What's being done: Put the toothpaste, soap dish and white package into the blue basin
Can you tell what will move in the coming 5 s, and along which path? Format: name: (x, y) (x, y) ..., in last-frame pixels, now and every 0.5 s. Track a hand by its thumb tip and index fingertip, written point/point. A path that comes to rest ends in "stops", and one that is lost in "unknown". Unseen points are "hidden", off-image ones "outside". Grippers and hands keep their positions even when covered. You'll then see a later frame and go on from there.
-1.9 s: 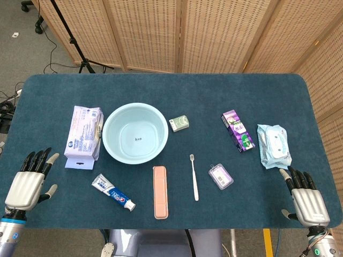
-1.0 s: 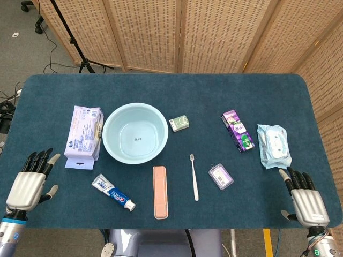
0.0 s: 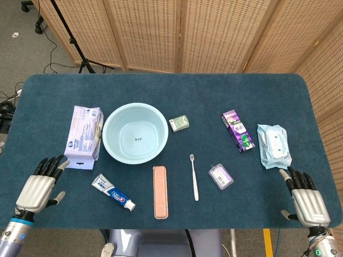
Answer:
blue and white toothpaste tube: (113, 192) (113, 192) (113, 192) (113, 192) (113, 192) (113, 194) (116, 192) (121, 183) (124, 157) (131, 141) (135, 138)
left robot hand: (64, 193)/(69, 161) (75, 198)/(86, 168) (87, 199)/(102, 171) (100, 205)/(117, 180) (105, 205)/(119, 185) (107, 203)/(119, 186) (110, 198)/(119, 184) (114, 188)/(123, 175) (117, 162)/(125, 149) (124, 146)/(131, 133) (125, 144)/(135, 121)
right robot hand: (282, 211)/(280, 170) (284, 210)/(282, 169) (284, 210)/(285, 168) (285, 209)/(287, 167) (287, 208)/(290, 166) (288, 208)/(290, 165) (287, 207)/(290, 165) (287, 208)/(290, 165) (286, 208)/(289, 166) (285, 208)/(288, 167) (284, 209)/(286, 167)

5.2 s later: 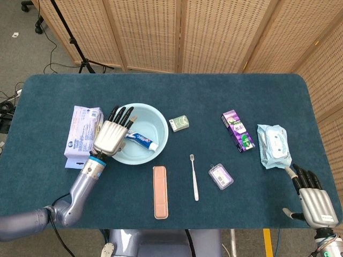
left robot hand: (124, 144)/(136, 117) (112, 156)/(123, 127) (89, 178)/(97, 147) (75, 190)/(79, 160) (72, 191)/(75, 162) (73, 193)/(77, 162) (74, 194)/(78, 163) (75, 195)/(79, 164) stops
right robot hand: (284, 209)/(286, 168) (283, 209)/(285, 168) (281, 211)/(281, 169) (278, 210)/(277, 169) (268, 205)/(267, 165) (251, 201)/(246, 162) (231, 204)/(222, 167) (223, 198)/(213, 162) (219, 193)/(210, 159) (221, 192)/(213, 161) (223, 191)/(217, 163)

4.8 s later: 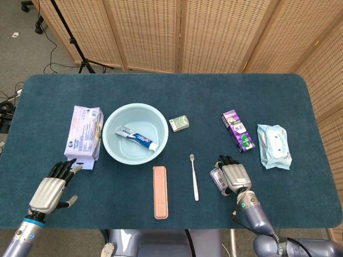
clear purple soap dish: (222, 178) (222, 175) (226, 171) (216, 161) (203, 153) (184, 142) (154, 139) (141, 148) (139, 148) stops
left robot hand: (77, 197)/(81, 167) (77, 197)/(81, 166) (76, 195)/(81, 165) (75, 195)/(80, 164) (74, 194)/(78, 163) (73, 192)/(76, 162) (70, 191)/(72, 161) stops
right robot hand: (222, 192)/(216, 164) (223, 190)/(218, 162) (227, 186)/(221, 158) (219, 176)/(211, 147) (207, 168)/(197, 139) (189, 158)/(177, 131) (159, 153)/(147, 128) (144, 161)/(131, 139) (142, 157)/(130, 134) (140, 157)/(126, 133) (158, 150)/(145, 122)

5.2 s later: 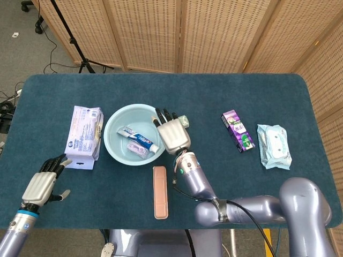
left robot hand: (70, 191)/(72, 161) (72, 194)/(76, 164) (74, 195)/(78, 165) (73, 194)/(77, 164) (73, 194)/(77, 164) (74, 195)/(79, 165) (75, 195)/(80, 166) (76, 195)/(80, 166) (74, 190)/(80, 164) (72, 182)/(79, 162) (72, 180)/(80, 164)
right robot hand: (166, 147)/(153, 117) (209, 149)/(198, 112) (227, 177)/(221, 140) (231, 193)/(227, 156) (232, 199)/(228, 163) (237, 205)/(233, 168) (242, 206)/(238, 169) (246, 204)/(244, 166) (248, 202)/(249, 162) (250, 200)/(253, 161) (250, 200)/(253, 160)

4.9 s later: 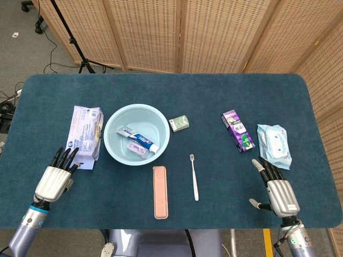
white and lavender package: (84, 136) (84, 136) (84, 136) (84, 136) (84, 136) (84, 135) (85, 133) (84, 126) (79, 124) (71, 138) (78, 124)
left robot hand: (72, 180)/(80, 164) (72, 177)/(79, 162) (72, 173)/(79, 160) (76, 171)/(81, 161) (76, 169)/(80, 161) (75, 166)/(78, 158) (74, 163)/(77, 155) (72, 151)/(74, 143) (63, 135)/(66, 126) (56, 124)/(58, 113) (59, 113)/(61, 101)

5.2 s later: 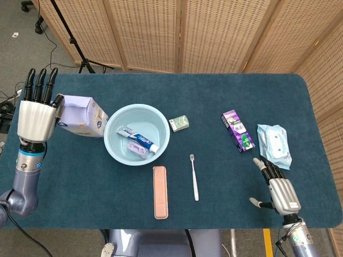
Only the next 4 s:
white and lavender package: (81, 116) (93, 104) (117, 100) (142, 105) (141, 109) (134, 134) stops
left robot hand: (61, 109)/(63, 97) (75, 89)/(77, 74) (105, 84)/(108, 70) (131, 90)/(135, 77) (131, 94)/(135, 80) (124, 90)/(128, 73) (94, 104)/(98, 76) (72, 141)/(74, 109) (60, 170)/(56, 139)
right robot hand: (250, 199)/(254, 158) (254, 196)/(260, 156) (260, 192)/(268, 152) (264, 190)/(274, 150) (264, 190)/(273, 151) (263, 191)/(272, 151) (261, 193)/(268, 153) (259, 194)/(265, 155) (261, 191)/(267, 152)

